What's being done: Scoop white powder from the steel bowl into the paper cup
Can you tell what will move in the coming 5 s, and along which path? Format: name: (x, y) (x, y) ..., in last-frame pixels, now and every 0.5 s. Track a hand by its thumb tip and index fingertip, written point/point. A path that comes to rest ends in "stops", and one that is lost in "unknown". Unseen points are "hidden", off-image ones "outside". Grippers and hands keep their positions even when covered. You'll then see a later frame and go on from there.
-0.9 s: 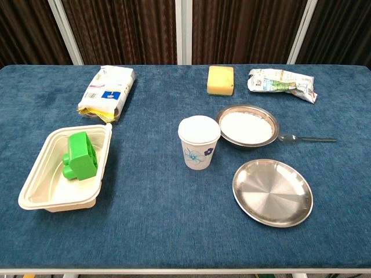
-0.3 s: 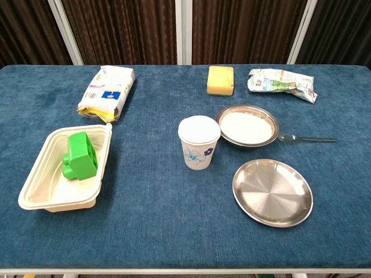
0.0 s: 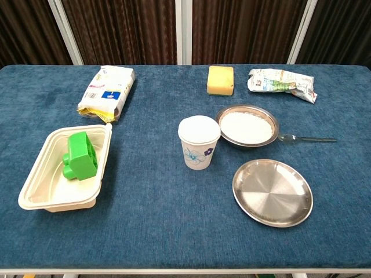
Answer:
clear plastic spoon: (307, 138) (307, 138) (307, 138) (307, 138) (306, 138) (308, 136) (307, 124) (274, 116) (257, 123) (255, 123) (259, 112)
silver five-fingered robot hand: outside (325, 137)/(315, 119) (319, 142)/(313, 131) (316, 143)/(311, 135) (314, 144)/(309, 136) (315, 141)/(311, 134) (318, 126)/(313, 121) (289, 114)/(282, 111) (270, 117)/(265, 115) (268, 119)/(261, 116) (273, 110)/(267, 107)

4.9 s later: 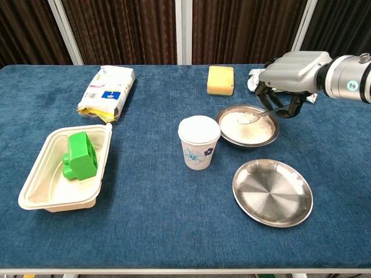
clear plastic spoon: (263, 115) (246, 100) (225, 109) (205, 106) (201, 105) (199, 103) (243, 129) (277, 157) (270, 184) (266, 188) (267, 189)
silver five-fingered robot hand: (277, 113)/(271, 109) (260, 100)/(254, 95) (238, 105)/(231, 101) (217, 91)/(208, 88) (210, 94)/(200, 91) (205, 95)/(195, 91) (253, 126)/(245, 120) (290, 158)/(282, 151) (286, 179)/(274, 169) (288, 174)/(270, 161) outside

